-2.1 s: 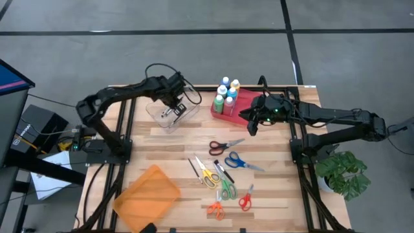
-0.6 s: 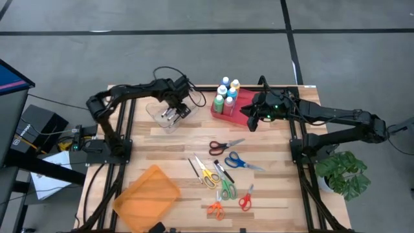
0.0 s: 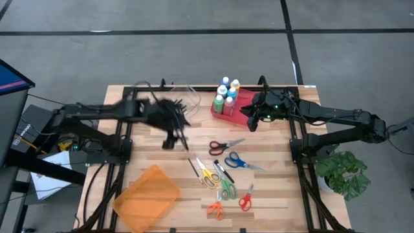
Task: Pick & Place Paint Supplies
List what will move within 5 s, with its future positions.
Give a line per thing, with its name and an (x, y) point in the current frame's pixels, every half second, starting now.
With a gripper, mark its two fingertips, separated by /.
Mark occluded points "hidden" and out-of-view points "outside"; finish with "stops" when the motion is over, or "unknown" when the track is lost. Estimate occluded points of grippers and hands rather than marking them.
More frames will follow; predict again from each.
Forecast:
thin black paintbrush: (195, 170) (195, 170) (195, 170) (195, 170) (195, 168) (194, 154) (182, 127) (162, 109) (178, 103) (177, 109) (175, 116)
robot's left gripper: (191, 128)/(188, 139) (198, 164)/(192, 173) (197, 170)/(191, 178) (195, 171)/(193, 173) (193, 172)/(193, 172) (192, 160)/(192, 160) (183, 120)/(183, 120) (153, 104)/(153, 105) (180, 96)/(180, 96) (174, 98)/(174, 98) (177, 109)/(177, 109)

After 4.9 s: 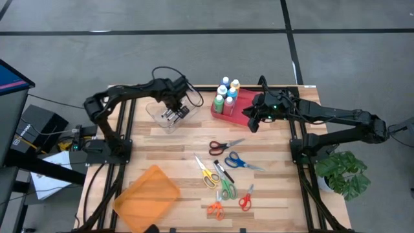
robot's left gripper: (177, 108)/(177, 109) (177, 110)/(178, 110) (177, 106)/(183, 111) (181, 96)/(183, 102) (191, 138)/(191, 138) (208, 171)/(208, 171) (217, 158)/(217, 158) (230, 159)/(230, 159) (232, 153)/(232, 153) (232, 145)/(232, 146) (225, 147)/(224, 150)
robot's right gripper: (242, 112)/(243, 110) (242, 113)/(243, 110) (242, 113)/(243, 110) (242, 113)/(243, 111) (241, 115)/(242, 114) (238, 117)/(238, 114) (292, 104)/(292, 104) (261, 127)/(261, 127) (264, 143)/(264, 143) (262, 147)/(262, 147) (262, 146)/(262, 146)

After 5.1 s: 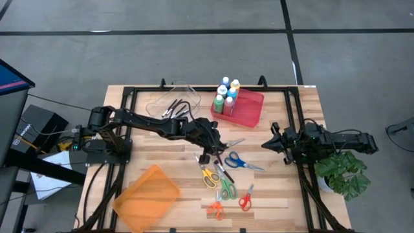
robot's left gripper: (225, 147)/(224, 150) (222, 150)/(221, 154) (222, 150)/(222, 154) (222, 150)/(222, 154) (222, 150)/(222, 154) (222, 150)/(222, 154) (223, 148)/(222, 152) (220, 142)/(220, 145) (215, 143)/(215, 143) (220, 160)/(220, 160) (224, 161)/(222, 167)
robot's right gripper: (262, 146)/(262, 146) (262, 146)/(262, 146) (262, 146)/(262, 146) (261, 143)/(261, 143) (260, 139)/(260, 139) (260, 136)/(260, 136) stops

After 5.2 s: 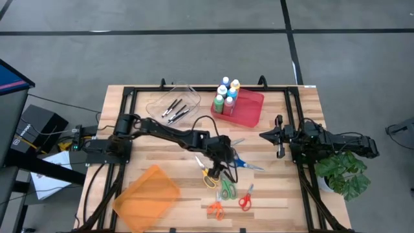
thick black paintbrush: (224, 172) (224, 172) (224, 172) (223, 171) (222, 170) (223, 164) (229, 144) (224, 131) (223, 131) (220, 122) (172, 120)
robot's left gripper: (231, 163)/(229, 170) (227, 172)/(225, 178) (227, 167)/(225, 173) (224, 167)/(221, 173) (222, 165)/(222, 167) (222, 165)/(221, 166) (228, 146)/(228, 148) (218, 129)/(218, 131) (218, 133)/(218, 134) (222, 128)/(221, 129) (164, 113)/(160, 115)

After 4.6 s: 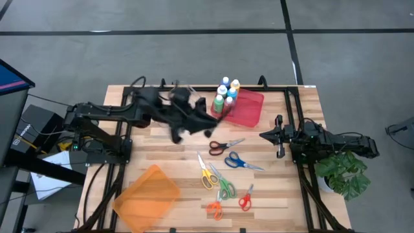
thick black paintbrush: (219, 120) (160, 120) (184, 87) (182, 81) (175, 98) (172, 105) (171, 108) stops
robot's left gripper: (218, 123)/(217, 124) (161, 113)/(157, 115) (203, 91)/(203, 93) (173, 81)/(174, 82) (178, 102)/(179, 103) (174, 108)/(175, 109) (173, 112)/(175, 113) (173, 114)/(175, 114) (174, 112)/(177, 114) (178, 107)/(185, 111) (189, 111)/(190, 115)

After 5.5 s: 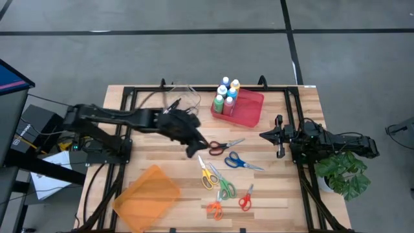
black and red scissors: (223, 146) (223, 146) (223, 146) (223, 146) (224, 147) (224, 145) (224, 135) (188, 109) (121, 118) (147, 130) (187, 140)
robot's left gripper: (204, 139)/(208, 146) (209, 134)/(214, 140) (212, 133)/(216, 139) (213, 133)/(216, 141) (212, 139)/(214, 145) (212, 143)/(212, 143) (213, 135)/(214, 135) (195, 108)/(195, 108) (138, 119)/(137, 120) (156, 123)/(156, 124) (178, 155)/(178, 155)

